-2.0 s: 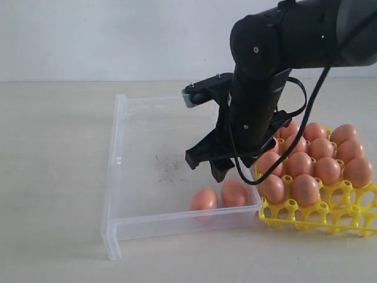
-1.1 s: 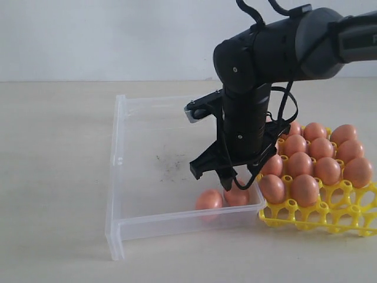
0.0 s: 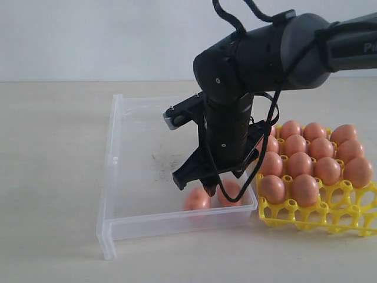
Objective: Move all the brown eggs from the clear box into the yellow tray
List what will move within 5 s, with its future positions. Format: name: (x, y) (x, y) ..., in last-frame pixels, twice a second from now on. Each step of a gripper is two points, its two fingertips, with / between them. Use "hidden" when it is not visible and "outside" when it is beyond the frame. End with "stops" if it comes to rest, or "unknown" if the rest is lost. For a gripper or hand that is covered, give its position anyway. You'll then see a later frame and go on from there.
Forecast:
brown egg: (230, 193) (231, 195) (256, 186) (297, 168) (337, 151) (348, 167) (350, 186) (347, 186) (344, 185) (341, 185) (340, 185)
brown egg: (197, 202) (188, 205) (195, 204) (213, 202) (230, 200) stops
robot's right gripper: (210, 189)/(234, 173) (213, 198)/(237, 182) (211, 191)/(230, 179) (241, 152)/(263, 142) (324, 145)/(351, 145) (337, 173)/(363, 178) (342, 181)/(368, 187) (337, 174)/(365, 180) (334, 180)/(362, 185) (329, 180)/(356, 184) (329, 179)/(356, 184)

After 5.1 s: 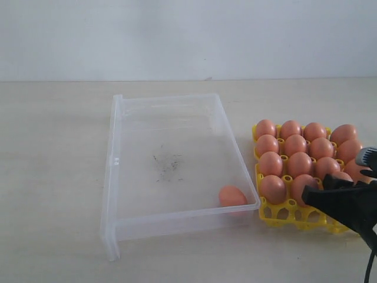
brown egg: (340, 185) (336, 191) (336, 192) (336, 193) (336, 193) (336, 193) (336, 193) hidden (336, 193) stops
brown egg: (233, 200) (233, 200) (233, 200) (233, 200) (233, 200) (233, 201) (217, 182) (254, 154) (333, 133) hidden hidden
robot's right gripper: (329, 180)/(356, 185) (327, 179)/(366, 187) (339, 130)/(345, 130) (221, 170)/(242, 158) (211, 190)/(230, 178) (216, 198)/(242, 181) (217, 200)/(235, 188) (213, 137)/(233, 128) (341, 147)/(369, 148) (371, 152)/outside (373, 188)/outside

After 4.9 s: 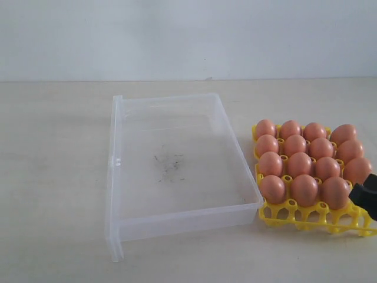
robot's right gripper: (372, 180)/outside (371, 186)/outside (367, 180)/outside (360, 183)/outside outside (362, 85)/(363, 84) outside outside outside stops

